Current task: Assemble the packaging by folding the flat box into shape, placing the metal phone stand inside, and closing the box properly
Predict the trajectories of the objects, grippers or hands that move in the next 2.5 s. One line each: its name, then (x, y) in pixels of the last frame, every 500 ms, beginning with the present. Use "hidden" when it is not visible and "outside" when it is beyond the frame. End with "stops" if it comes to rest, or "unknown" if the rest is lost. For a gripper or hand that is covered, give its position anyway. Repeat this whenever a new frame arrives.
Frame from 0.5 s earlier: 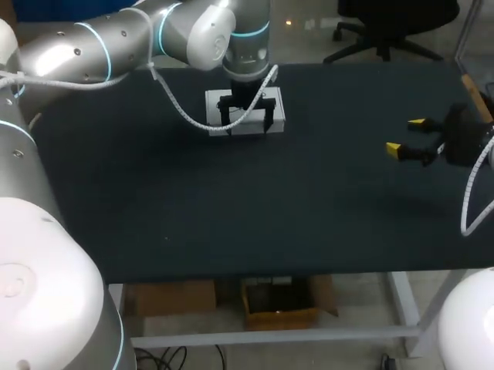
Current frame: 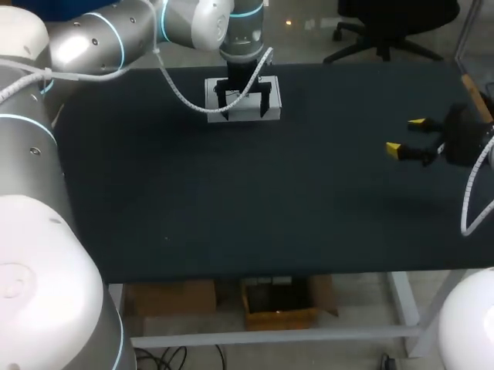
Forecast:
robot's left gripper: (243, 111) (243, 118) (227, 138) (212, 149) (197, 139) (190, 141)

